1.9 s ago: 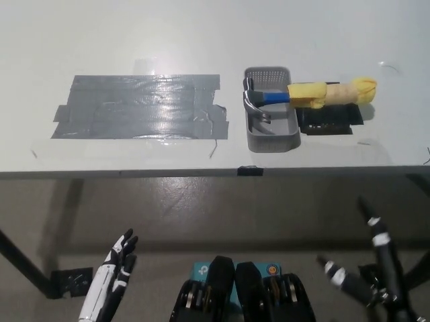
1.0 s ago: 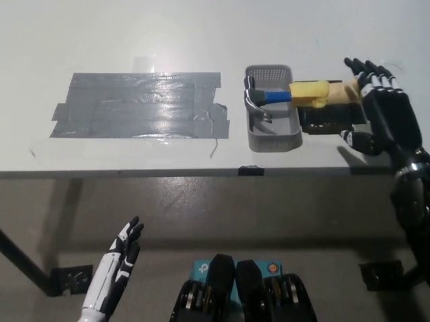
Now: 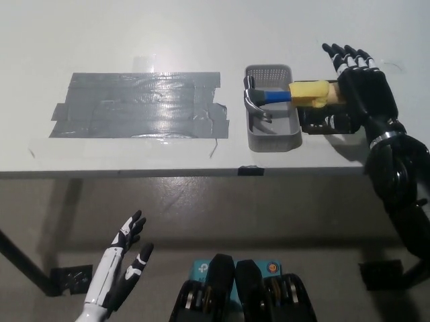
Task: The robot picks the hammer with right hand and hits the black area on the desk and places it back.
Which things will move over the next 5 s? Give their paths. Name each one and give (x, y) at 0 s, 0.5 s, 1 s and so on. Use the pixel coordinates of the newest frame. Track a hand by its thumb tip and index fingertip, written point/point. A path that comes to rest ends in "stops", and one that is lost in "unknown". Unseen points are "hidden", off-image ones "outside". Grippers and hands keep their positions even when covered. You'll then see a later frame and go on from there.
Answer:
claw hammer with yellow-wrapped handle: (312, 95) (312, 95) (312, 95) (313, 96) (317, 96) (325, 89) (338, 74) (367, 92) (386, 109) (384, 78) (392, 47)
left robot hand: (150, 244)/(140, 211) (155, 241)/(141, 207) (154, 236)/(142, 202) (154, 236)/(142, 202) (157, 235)/(144, 200) (163, 232)/(149, 197) (164, 231)/(155, 200) (166, 230)/(160, 205) (168, 234)/(163, 211) (166, 231)/(162, 211) (164, 229)/(160, 208)
right robot hand: (318, 121)/(324, 45) (302, 129)/(297, 62) (304, 119)/(298, 60) (311, 117)/(306, 76) (320, 114)/(315, 77) (324, 108)/(322, 58) (332, 98)/(339, 49) (361, 113)/(371, 72) (388, 131)/(383, 95) (394, 99)/(382, 62) (408, 64)/(390, 28)

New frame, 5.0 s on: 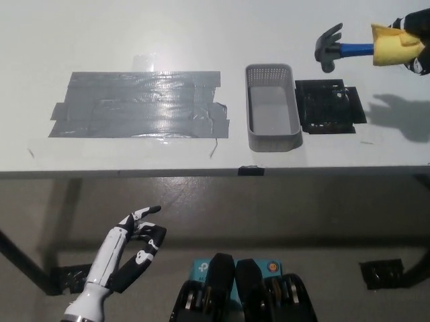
claw hammer with yellow-wrapped handle: (392, 47) (389, 69) (403, 44) hidden (400, 106) (397, 107) (397, 84) (374, 103) (368, 109) stops
left robot hand: (164, 229)/(160, 208) (164, 229)/(161, 209) (165, 228)/(162, 208) (164, 226)/(162, 207) (158, 225)/(162, 207) (152, 225)/(158, 208) (149, 227)/(158, 210) (148, 228)/(158, 211) (151, 228)/(157, 209) (144, 226)/(142, 191) (146, 225)/(143, 192)
right robot hand: (408, 64)/(390, 28) (405, 87)/(392, 52) (419, 78)/(418, 31) (420, 18)/(426, 5) (410, 114)/(413, 74) (406, 133)/(400, 94) (402, 109)/(403, 74) (365, 106)/(371, 67) (359, 91)/(390, 43) (372, 40)/(429, 5) (306, 222)/(346, 156)

